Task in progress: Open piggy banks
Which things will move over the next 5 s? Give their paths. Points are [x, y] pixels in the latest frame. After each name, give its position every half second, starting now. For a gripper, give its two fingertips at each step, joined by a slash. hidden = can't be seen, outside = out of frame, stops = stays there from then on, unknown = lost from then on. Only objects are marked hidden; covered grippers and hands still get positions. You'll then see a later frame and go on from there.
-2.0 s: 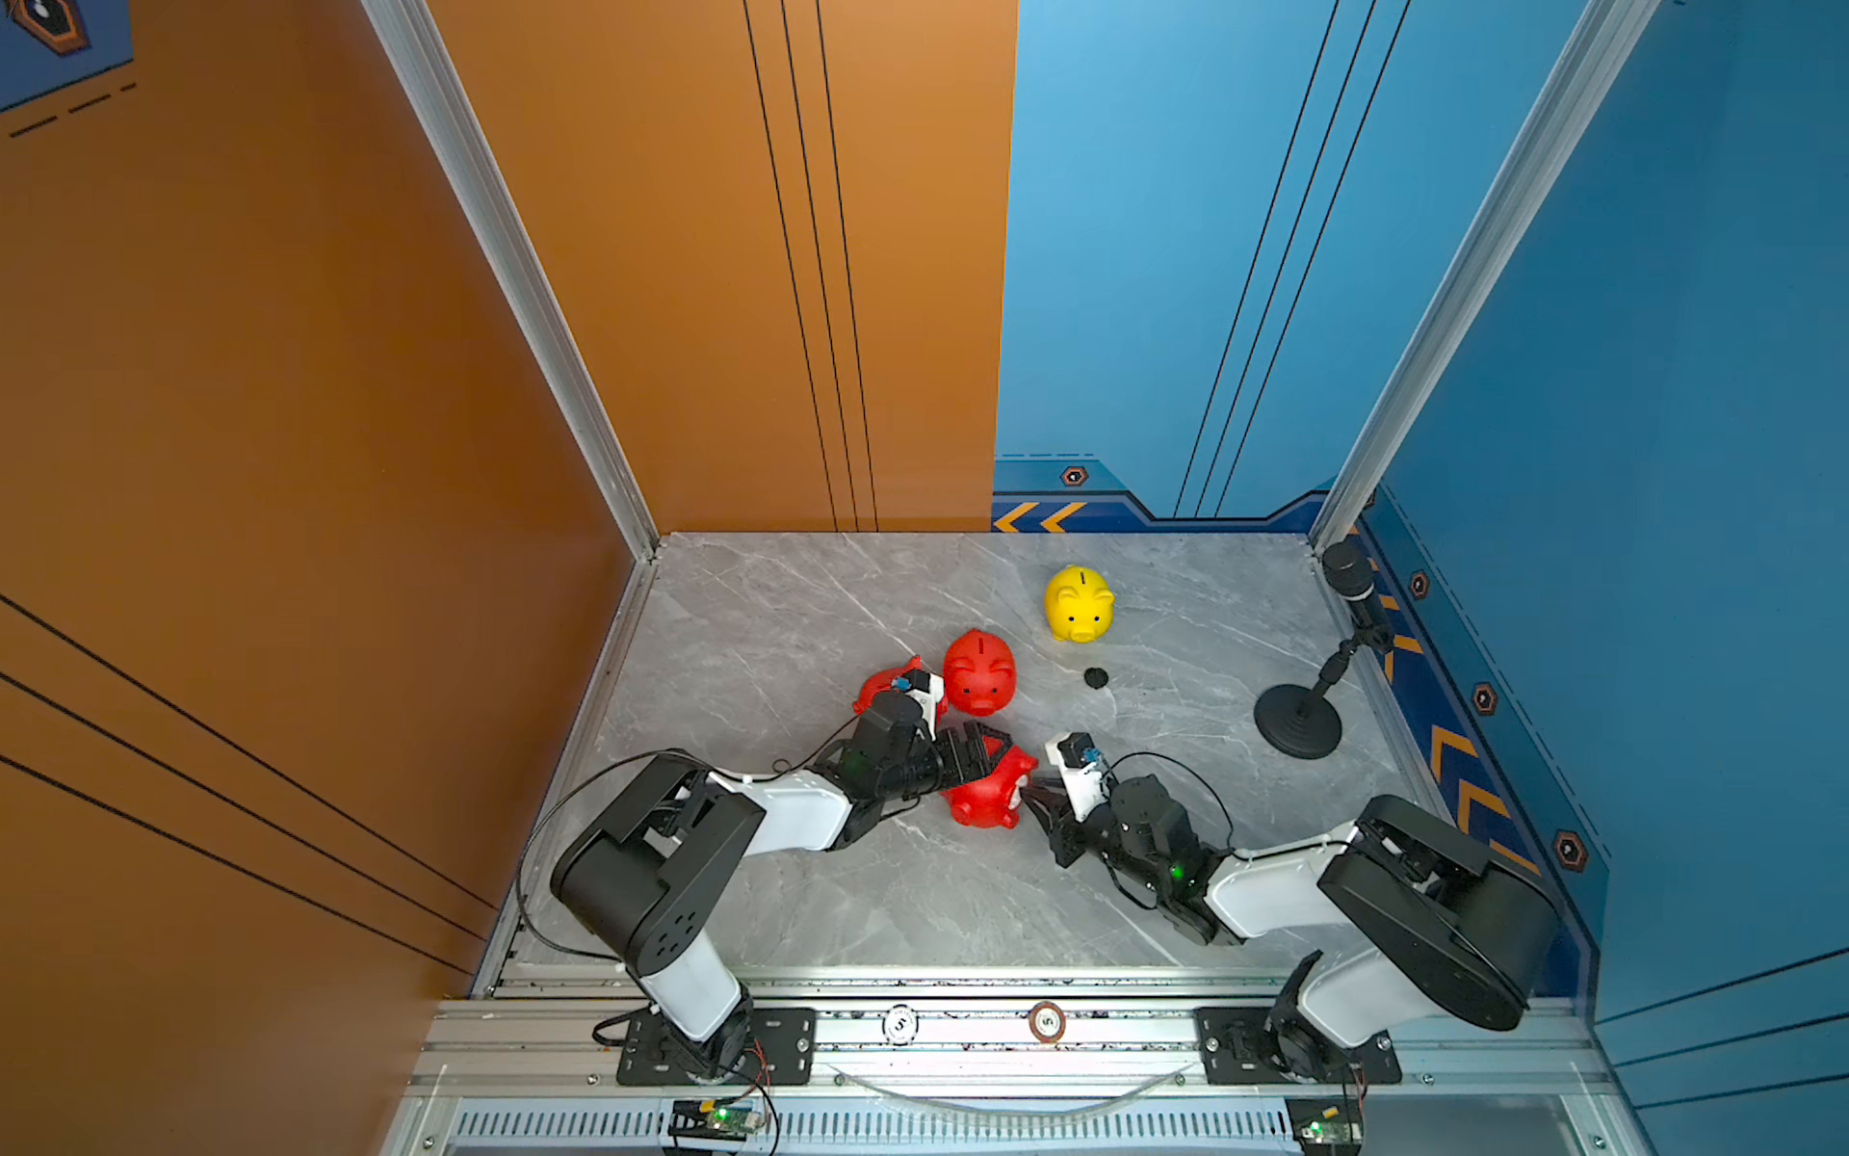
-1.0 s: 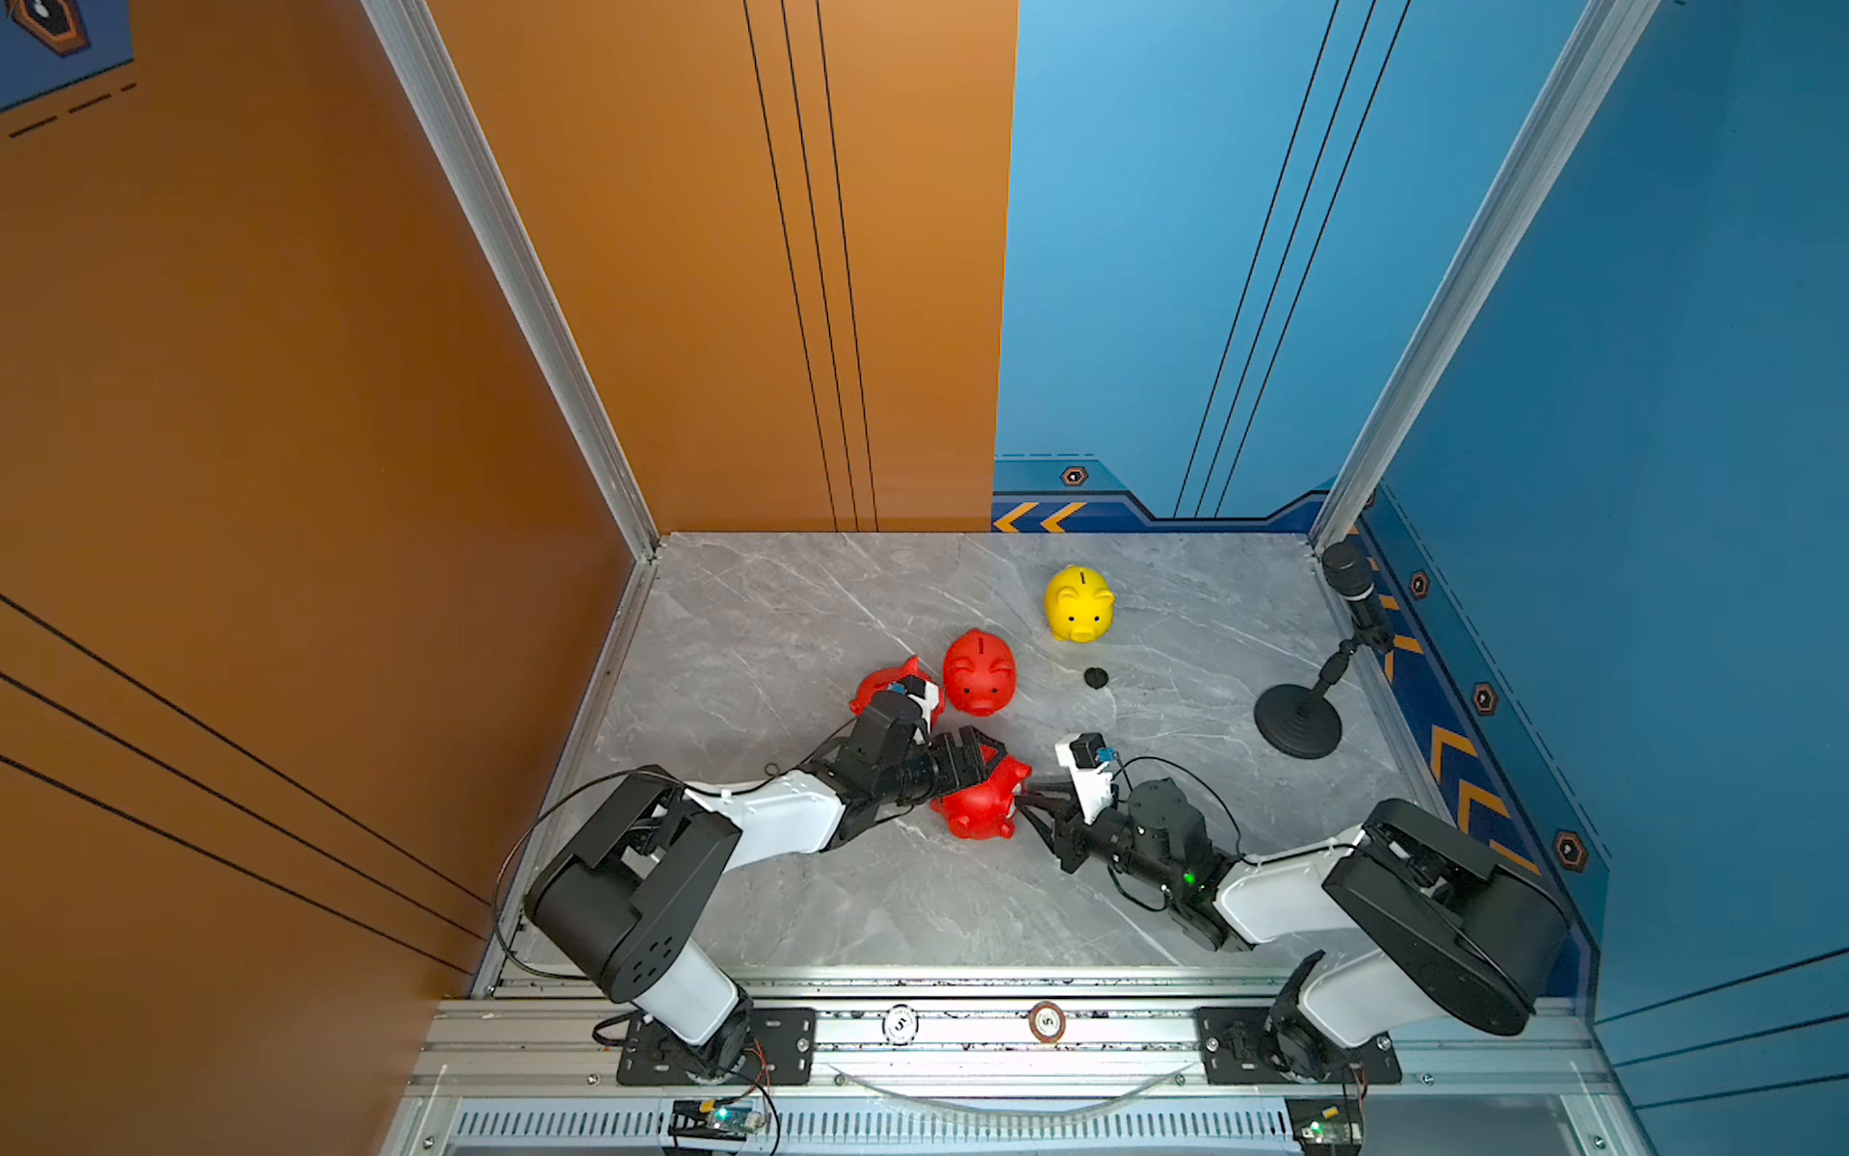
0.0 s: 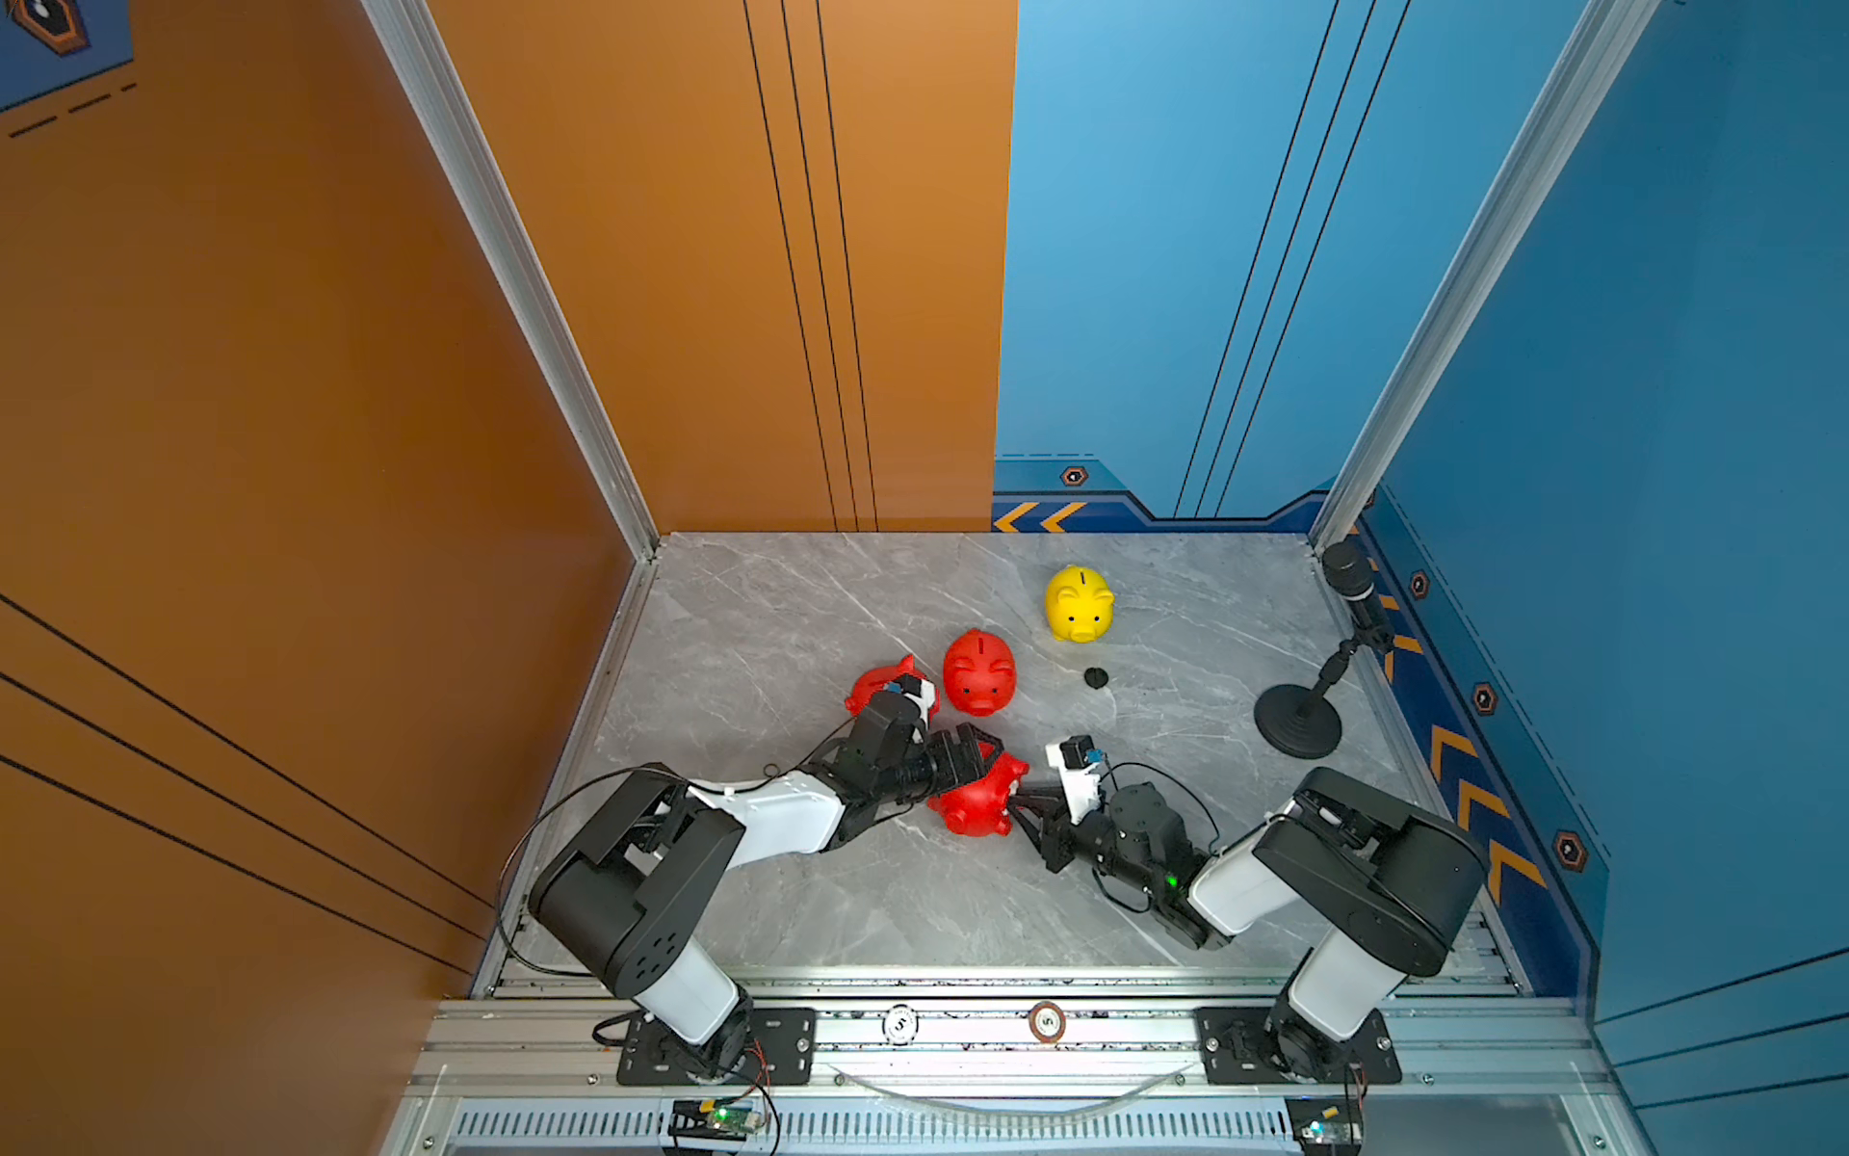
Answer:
robot's right gripper: [1005, 802]/[1015, 795] [996, 796]/[1003, 791] [988, 784]/[990, 783] [989, 787]/[990, 786] [994, 796]/[996, 794] [999, 802]/[1001, 800] [1008, 815]/[1009, 813] [1021, 841]/[1022, 840] [1062, 804]/[1069, 798] [1031, 811]/[1039, 813] [1025, 809]/[1032, 816]

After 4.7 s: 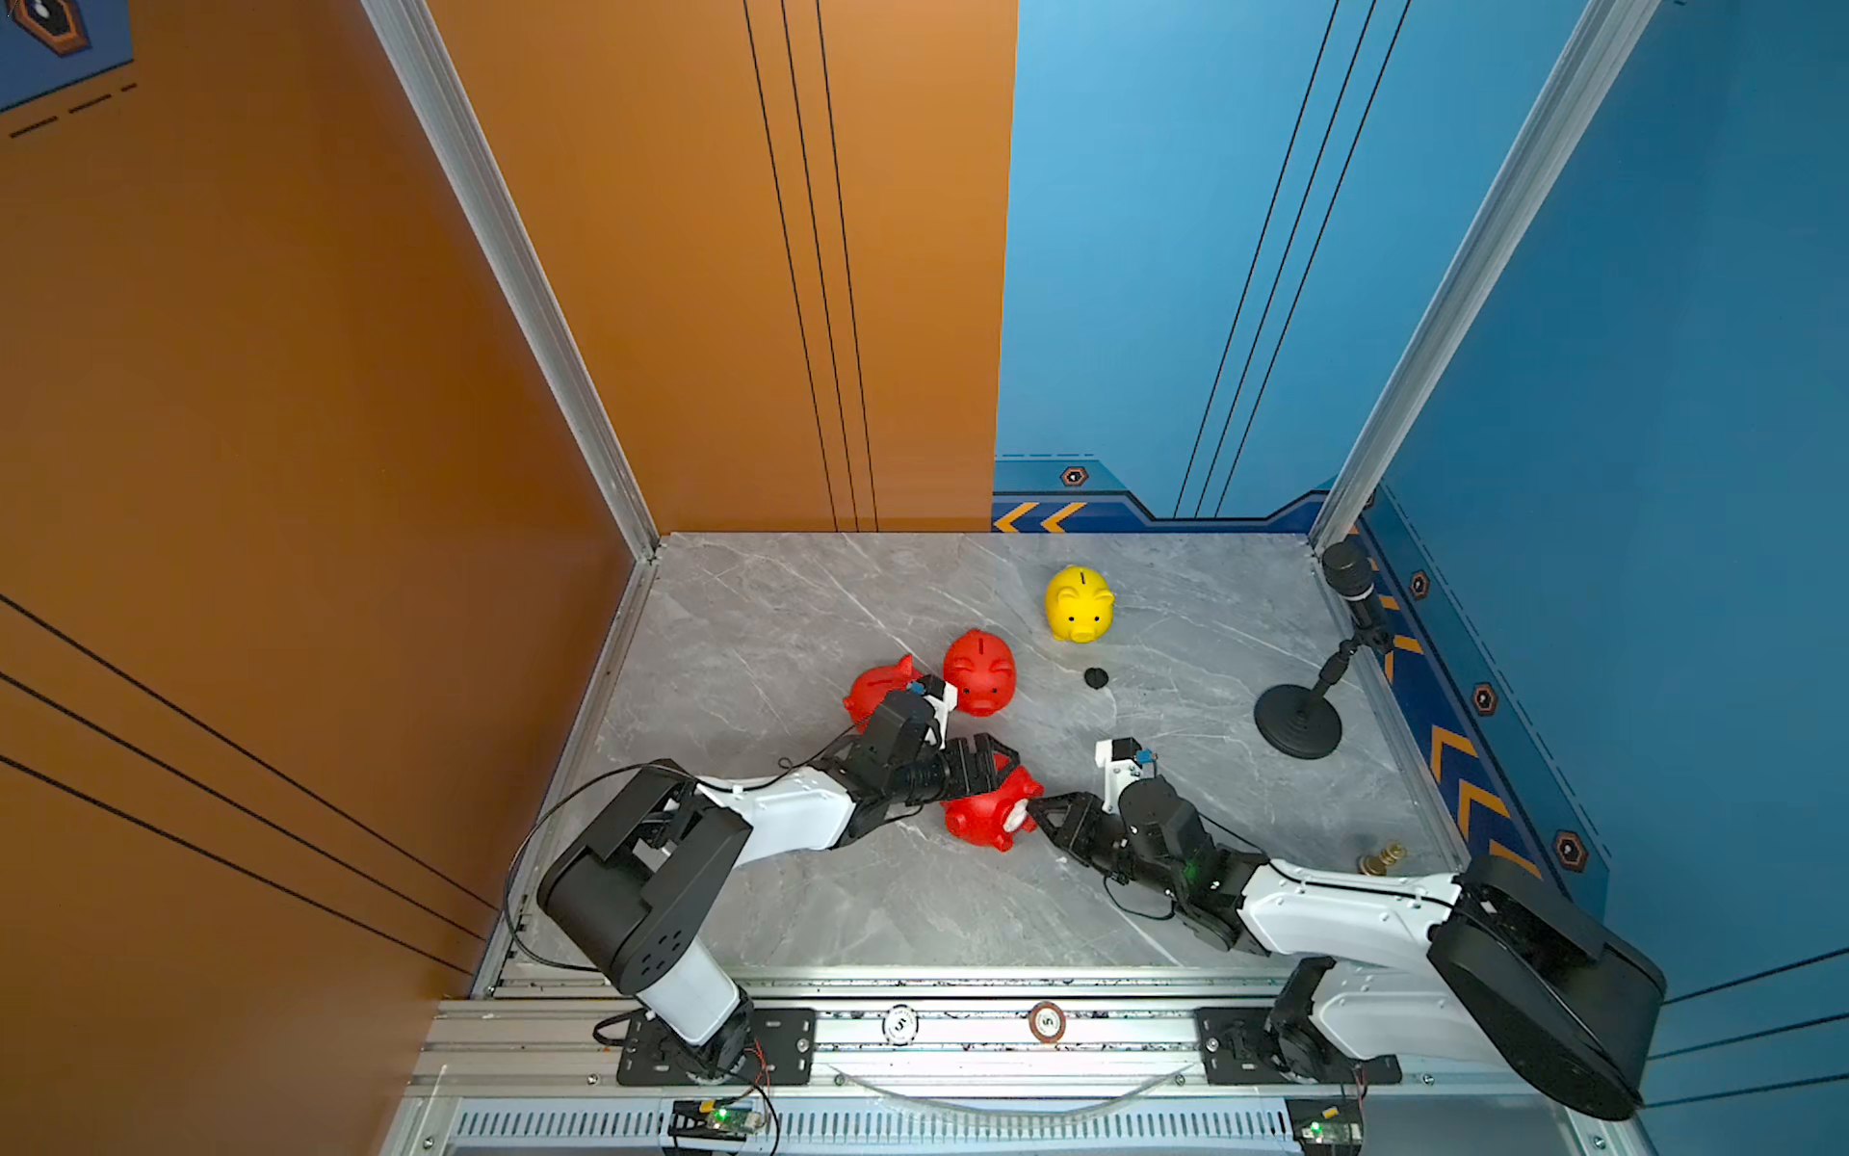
red piggy bank: [991, 806] [989, 806] [992, 806] [997, 812] [1001, 821] [977, 838] [940, 842] [922, 850] [907, 852] stops
small white round plug: [1017, 815] [1015, 815] [1018, 815] hidden hidden [1063, 873] hidden hidden hidden hidden [971, 757]
robot's left gripper: [966, 781]/[1015, 770] [964, 781]/[1013, 768] [964, 780]/[1013, 768] [979, 794]/[1046, 798] [992, 794]/[1064, 817] [929, 788]/[1001, 796] [902, 790]/[970, 790] [892, 799]/[960, 803] [878, 795]/[945, 796] [877, 794]/[944, 799] [905, 786]/[972, 805]
robot's right gripper: [1029, 806]/[1036, 811] [1022, 809]/[1029, 816] [1028, 806]/[1034, 812] [1095, 794]/[1120, 811] [1155, 786]/[1187, 809] [1077, 862]/[1114, 859] [1045, 877]/[1080, 857] [1043, 878]/[1074, 859] [1045, 884]/[1073, 865] [1053, 883]/[1070, 872] [1048, 827]/[1071, 819]

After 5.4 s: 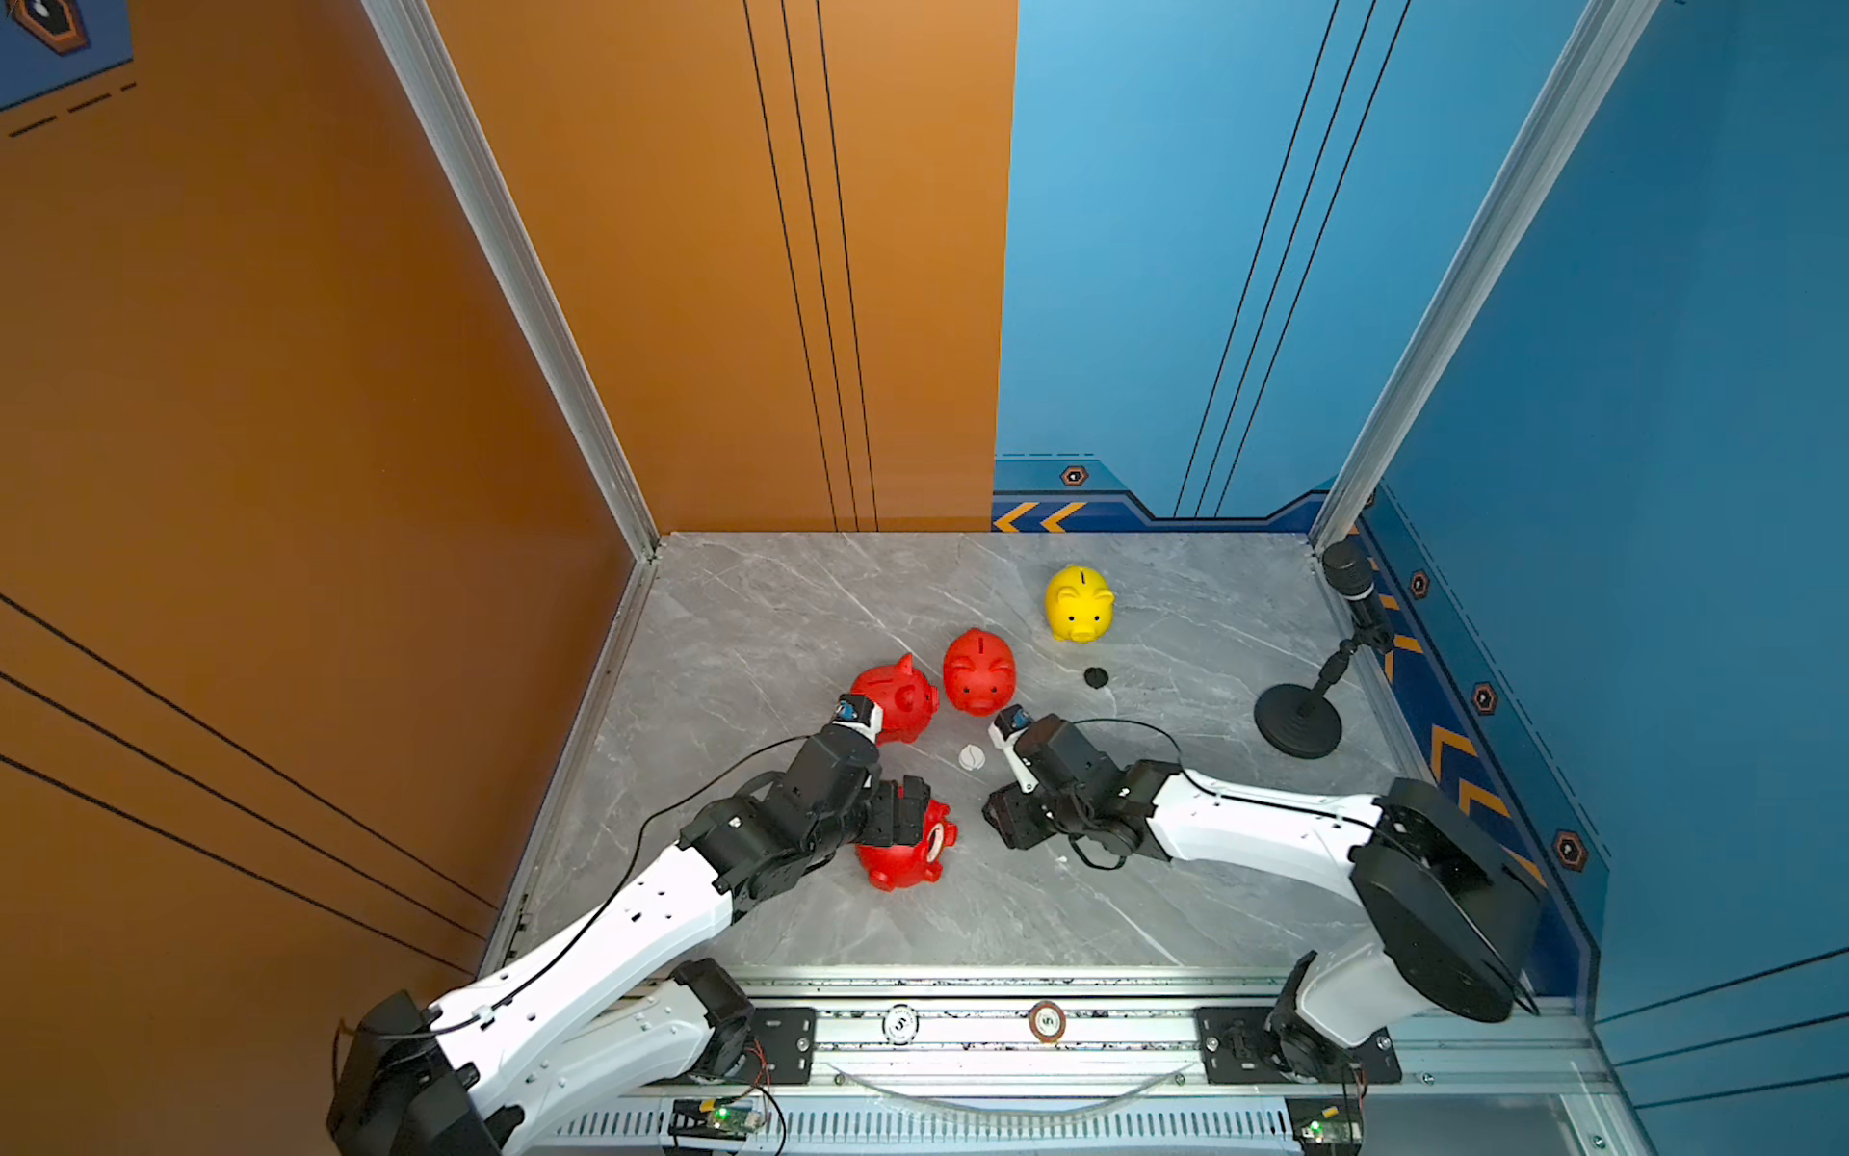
robot's left gripper: [854, 784]/[927, 792] [819, 788]/[893, 792] [819, 790]/[893, 793] [856, 796]/[927, 810] [990, 778]/[1048, 844] [1044, 767]/[1097, 848] [1063, 773]/[1103, 837] [1068, 785]/[1097, 829] [1064, 783]/[1088, 819] [1068, 789]/[1087, 816] [1048, 792]/[1067, 815]
robot's right gripper: [984, 813]/[1018, 796] [951, 776]/[984, 760] [954, 759]/[979, 748] [978, 764]/[996, 757] [1053, 741]/[1066, 743] [1072, 800]/[1080, 805] [1067, 809]/[1074, 815] [1069, 805]/[1076, 811] [1073, 803]/[1080, 809] [1075, 801]/[1083, 808] [1082, 764]/[1112, 781]

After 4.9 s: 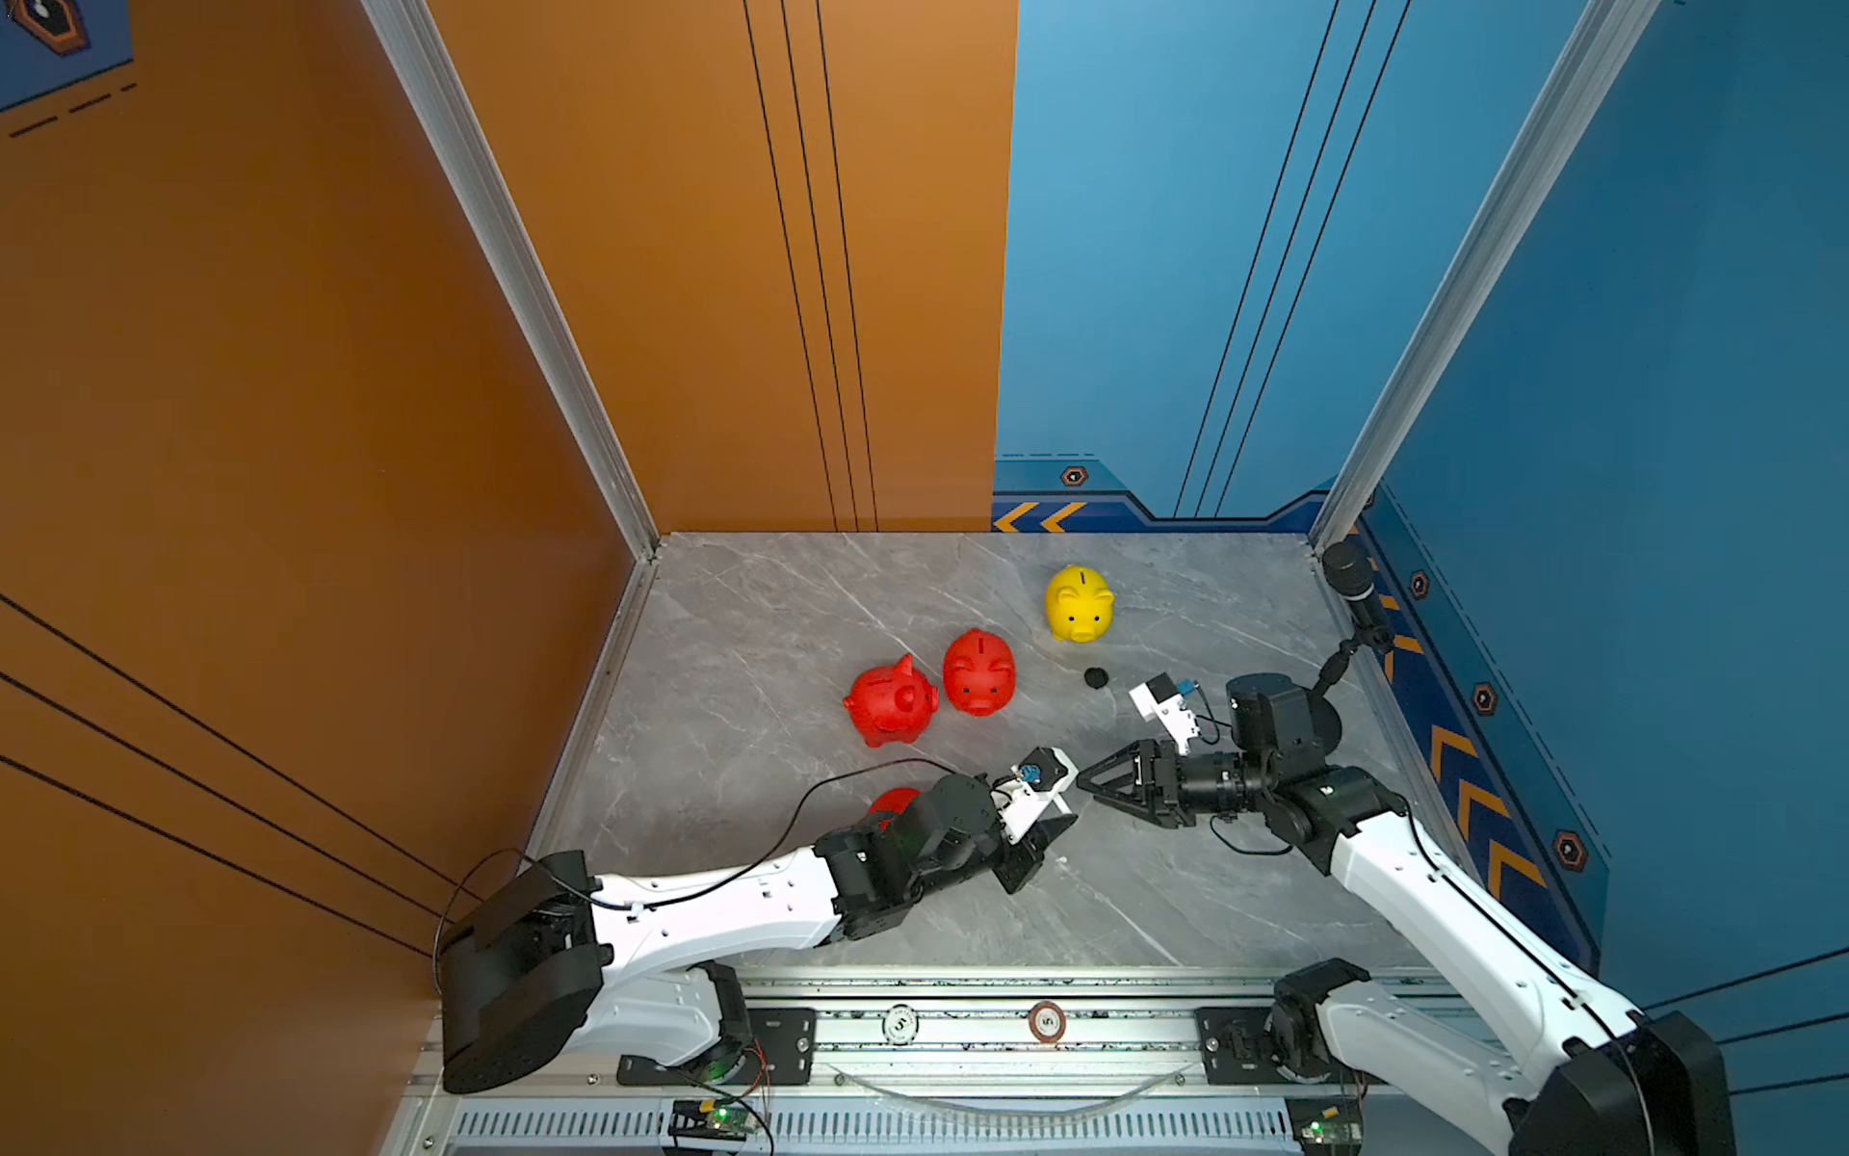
robot's left gripper: [1053, 790]/[1072, 815] [1059, 777]/[1080, 791] [1027, 744]/[1090, 774] [879, 738]/[952, 755] [766, 778]/[842, 767] [776, 816]/[842, 789] [820, 826]/[866, 790] [821, 826]/[859, 788] [838, 814]/[873, 780] stops
robot's right gripper: [1079, 779]/[1096, 794] [1114, 738]/[1172, 752] [1146, 763]/[1214, 774] [1004, 859]/[1056, 818] [906, 866]/[949, 843] [876, 841]/[914, 835] [875, 814]/[899, 819] [877, 804]/[900, 812] [879, 792]/[904, 803] stops

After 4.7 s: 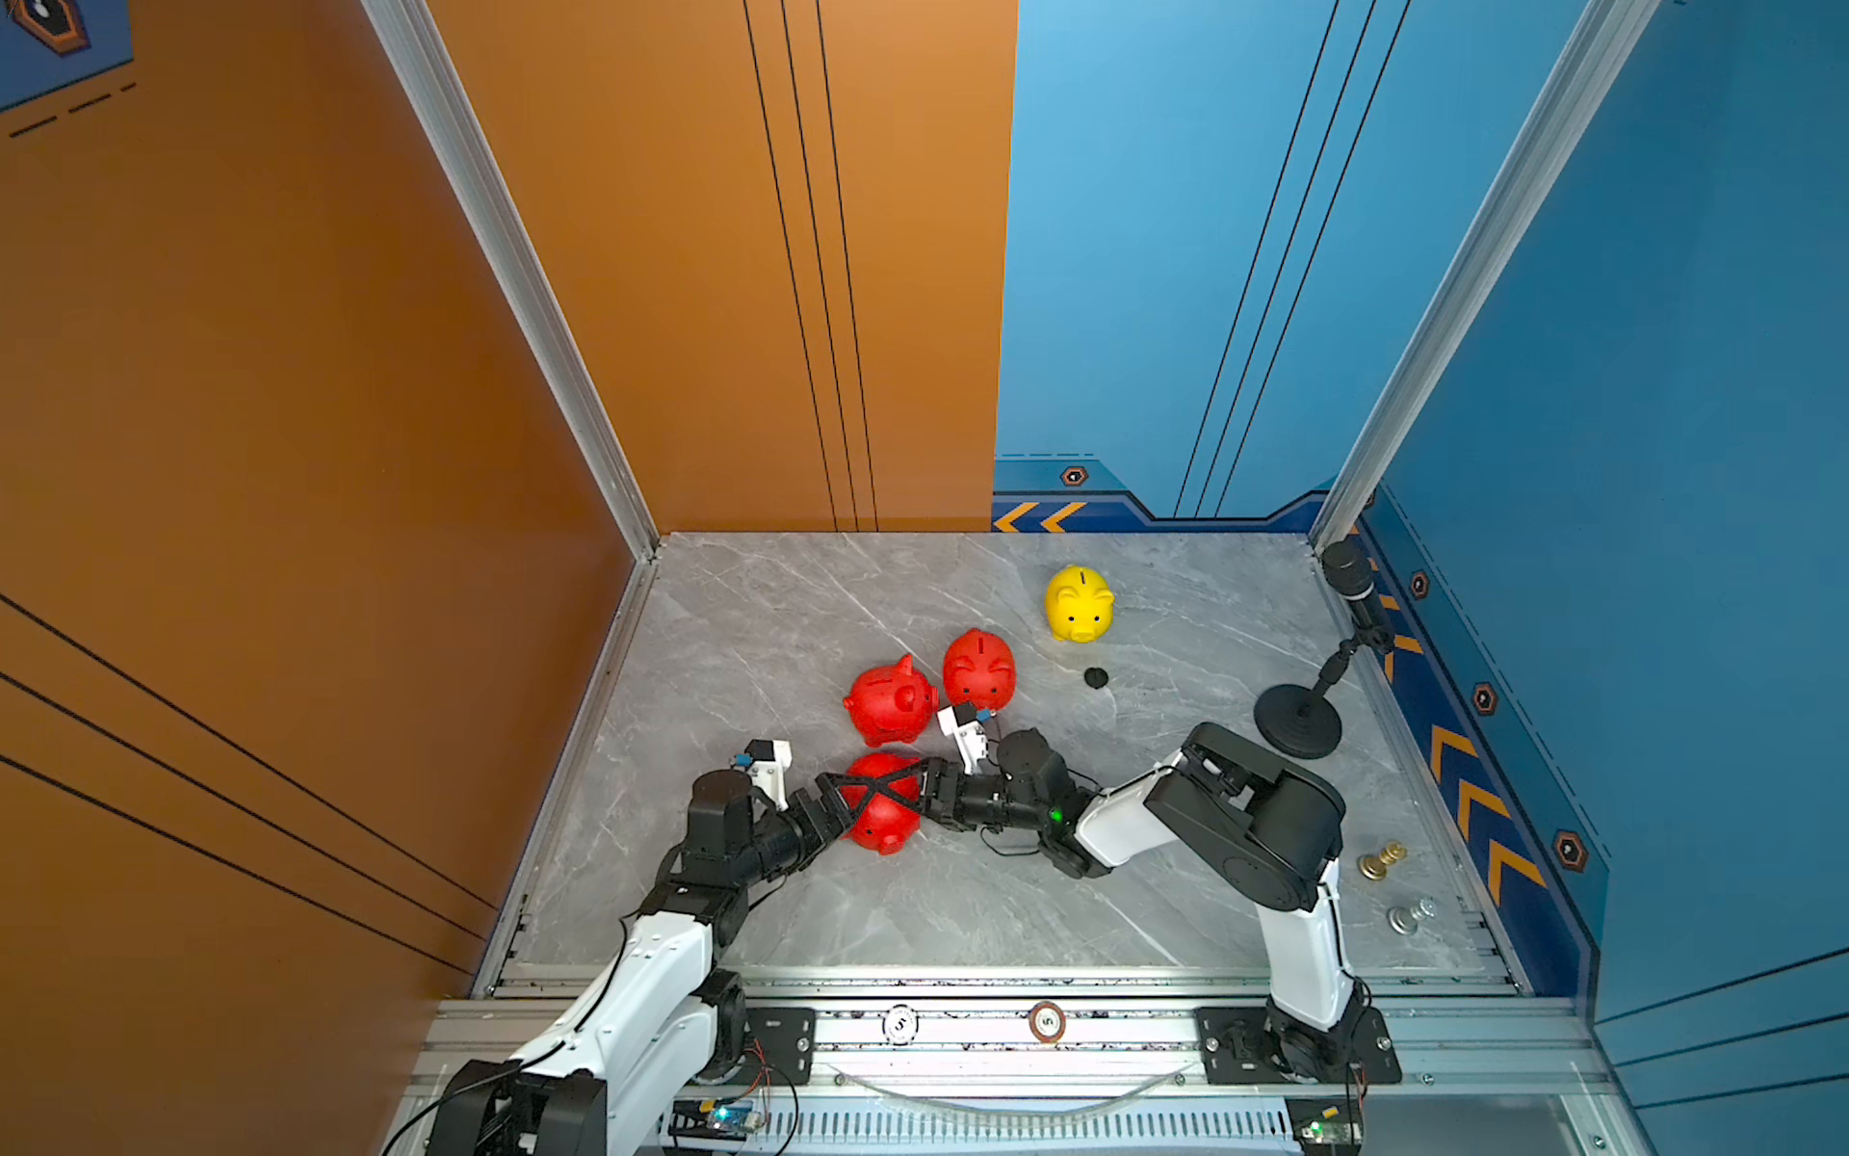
red piggy bank: [881, 801] [887, 795] [889, 788] [887, 786] [888, 785] [892, 784] [909, 790] [963, 781] [1024, 728] [1046, 683] [1009, 650]
red piggy bank: [979, 673] [979, 673] [979, 673] [979, 673] [979, 673] [979, 673] [979, 673] [978, 674] [974, 675] [954, 669] [912, 651]
robot's left gripper: [842, 819]/[876, 786] [848, 809]/[883, 782] [852, 804]/[890, 777] [838, 809]/[874, 780] [841, 818]/[874, 789] [850, 812]/[876, 789] [863, 818]/[894, 799] [918, 786]/[969, 782] [1020, 688]/[1081, 696] [999, 676]/[1058, 685] [953, 637]/[1010, 647]
robot's right gripper: [880, 785]/[904, 797] [883, 779]/[905, 791] [886, 773]/[909, 786] [885, 771]/[908, 784] [885, 772]/[907, 785] [886, 769]/[908, 783] [931, 749]/[966, 766] [1031, 723]/[1091, 720] [1146, 753]/[1222, 759] [1159, 769]/[1237, 777] [1140, 768]/[1215, 774]

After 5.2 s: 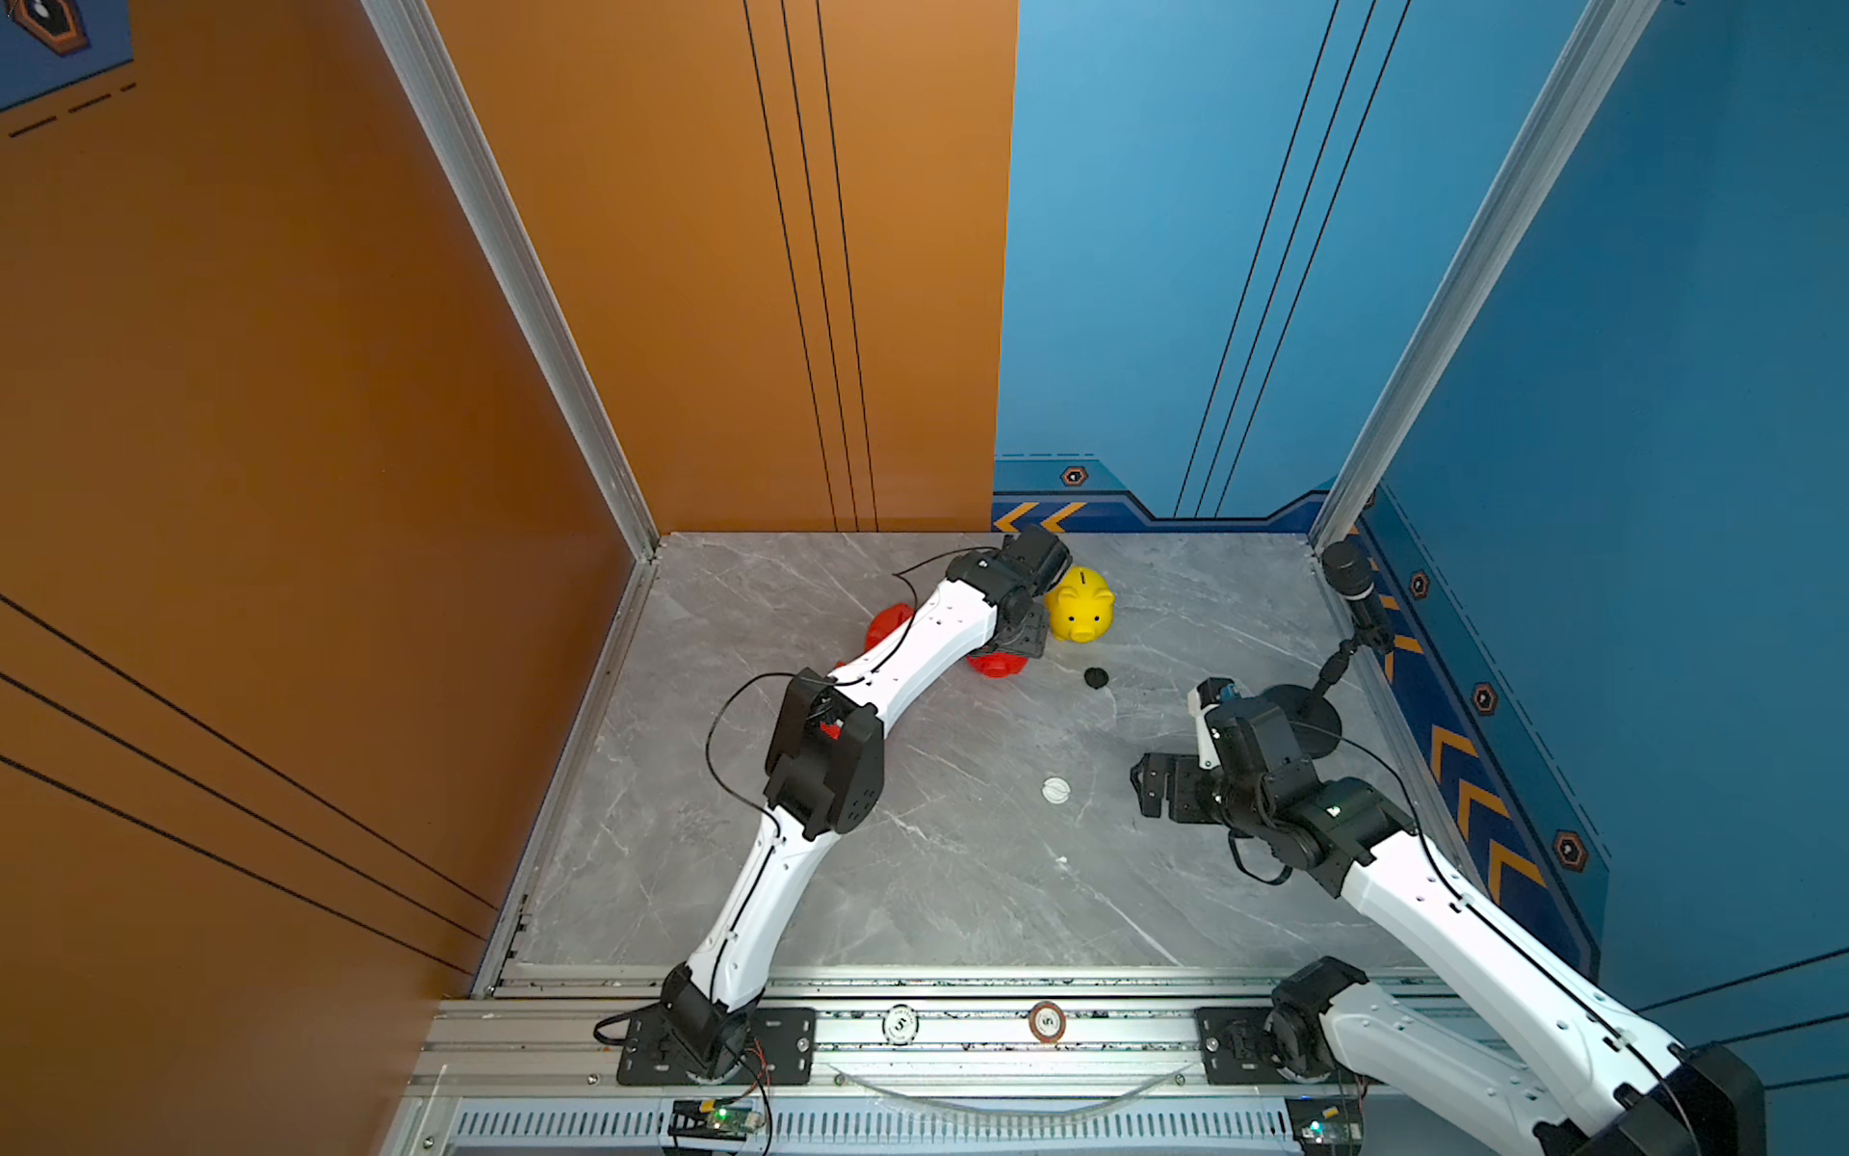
red piggy bank: [898, 644] [898, 644] [898, 644] [898, 644] [898, 644] [898, 644] [912, 654] [933, 706] [945, 789] stops
small white round plug: [1054, 789] [1054, 789] [1054, 789] hidden [1005, 714] stops
robot's left gripper: [970, 623]/[1025, 634] [972, 619]/[1037, 632] [931, 595]/[1006, 606] [820, 687]/[898, 684] [775, 739]/[850, 724] [833, 649]/[900, 638] [880, 610]/[940, 604] [925, 674]/[989, 675] [915, 750]/[986, 750] [906, 762]/[976, 762] [898, 764]/[968, 770]
robot's right gripper: [1133, 775]/[1206, 778] [1074, 821]/[1119, 806] [1059, 836]/[1088, 825] [1027, 775]/[1045, 770] [1006, 740]/[1033, 732] [1013, 773]/[1076, 747] [1057, 783]/[1124, 760] [1072, 785]/[1137, 765] [1059, 788]/[1122, 766] [1025, 806]/[1090, 784] [983, 776]/[1049, 761]

